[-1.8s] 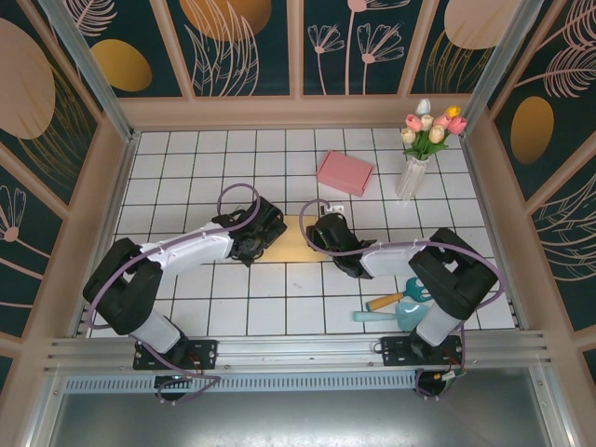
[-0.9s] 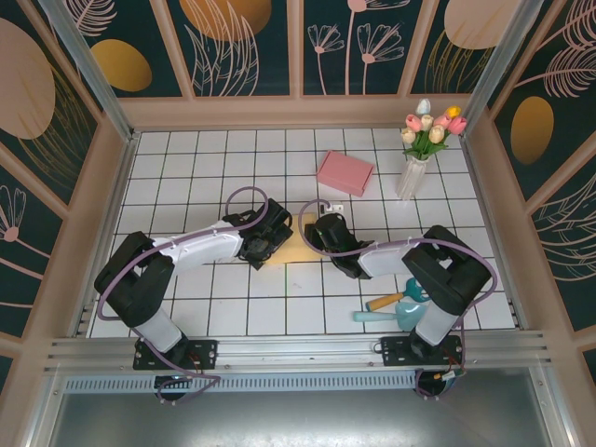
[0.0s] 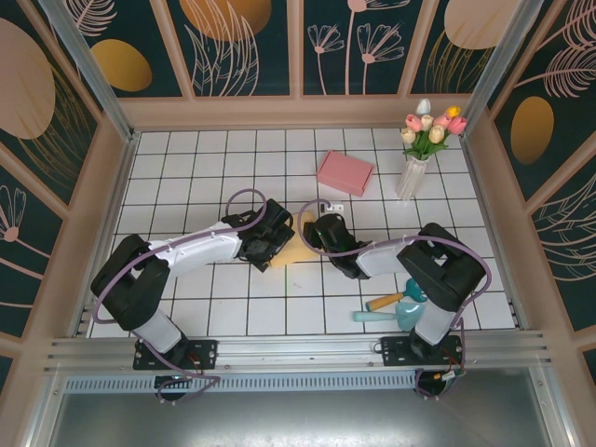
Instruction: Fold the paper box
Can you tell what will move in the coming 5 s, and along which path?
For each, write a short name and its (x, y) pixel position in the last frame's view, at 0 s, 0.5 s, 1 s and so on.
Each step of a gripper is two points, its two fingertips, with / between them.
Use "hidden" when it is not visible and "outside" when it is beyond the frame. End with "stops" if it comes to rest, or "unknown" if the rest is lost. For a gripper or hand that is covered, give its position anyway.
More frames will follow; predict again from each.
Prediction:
robot's right gripper: (310, 225)/(324, 225) (310, 225)/(324, 226) (310, 225)/(324, 226) (310, 226)/(324, 226) (308, 229)/(322, 229) (311, 237)/(325, 236) (308, 243)/(321, 242) (307, 251)/(320, 249) (310, 251)/(320, 250) (313, 252)/(321, 251) (318, 258)/(325, 256)

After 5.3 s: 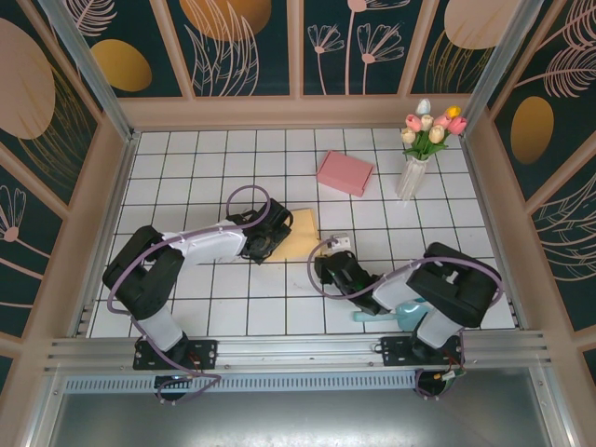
yellow paper box: (292, 235) (292, 234) (292, 233) (292, 231) (292, 230) (292, 230) (292, 230) (292, 230) (291, 228) (291, 224) (289, 220)
robot's left gripper: (262, 251)/(279, 232) (262, 250)/(279, 232) (262, 249)/(279, 231) (263, 248)/(279, 230) (262, 247)/(279, 228) (262, 246)/(278, 228) (261, 246)/(278, 228) (262, 246)/(278, 228) (262, 246)/(278, 228) (263, 243)/(280, 225) (263, 239)/(278, 221)
robot's right gripper: (319, 257)/(326, 256) (321, 252)/(331, 251) (318, 249)/(330, 248) (312, 247)/(323, 245) (313, 246)/(321, 245) (311, 247)/(319, 246) (311, 247)/(318, 246) (311, 247)/(319, 246) (312, 246)/(318, 245) (312, 239)/(319, 238) (307, 227)/(317, 227)

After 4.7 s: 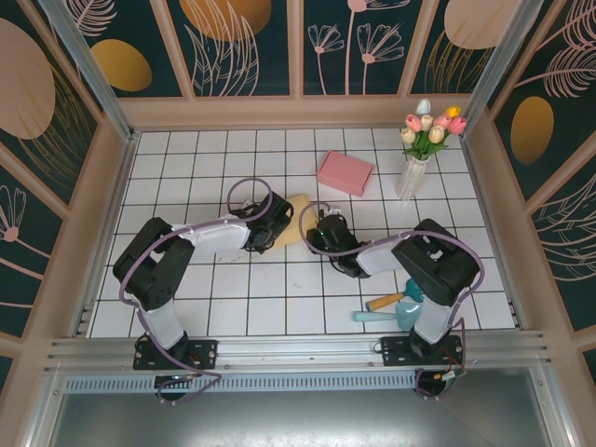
robot's left gripper: (263, 241)/(279, 223) (263, 239)/(278, 221) (266, 234)/(282, 216) (274, 237)/(294, 222) (266, 195)/(289, 185) (272, 184)/(293, 181) (290, 187)/(305, 181) (291, 191)/(307, 184) (267, 216)/(284, 208) (276, 229)/(292, 222) (272, 218)/(289, 211)
robot's right gripper: (311, 233)/(319, 233) (308, 227)/(316, 227) (301, 220)/(305, 221) (307, 226)/(310, 226) (327, 217)/(327, 217) (325, 210)/(325, 210) (320, 206)/(321, 206) (326, 206)/(327, 206) (327, 237)/(328, 237) (315, 250)/(316, 250) (298, 252)/(299, 252)

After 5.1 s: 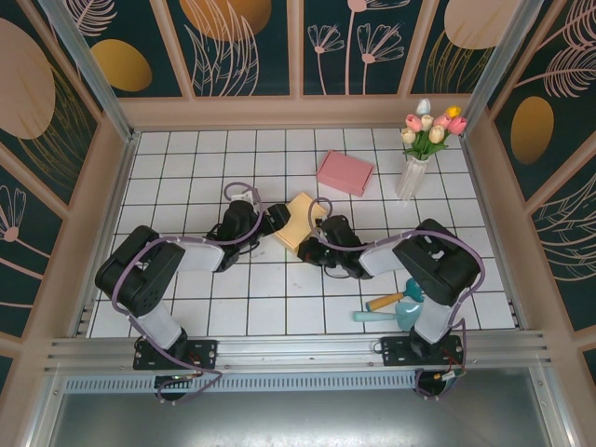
yellow paper box: (298, 223) (297, 223) (297, 223) (293, 210) (288, 194) (282, 171) stops
robot's left gripper: (271, 218)/(287, 210) (242, 210)/(260, 200) (256, 237)/(272, 229) (270, 225)/(287, 216) (259, 190)/(275, 179) (253, 166)/(270, 156) (257, 171)/(274, 163) (253, 169)/(272, 160) (208, 191)/(237, 184) (166, 216)/(201, 211) (155, 207)/(189, 201)
robot's right gripper: (298, 251)/(298, 252) (312, 223)/(325, 222) (313, 198)/(326, 196) (310, 204)/(321, 202) (302, 190)/(313, 190) (293, 164)/(305, 164) (299, 167)/(311, 168) (299, 175)/(312, 176) (319, 193)/(349, 191) (384, 210)/(417, 210) (405, 206)/(437, 211)

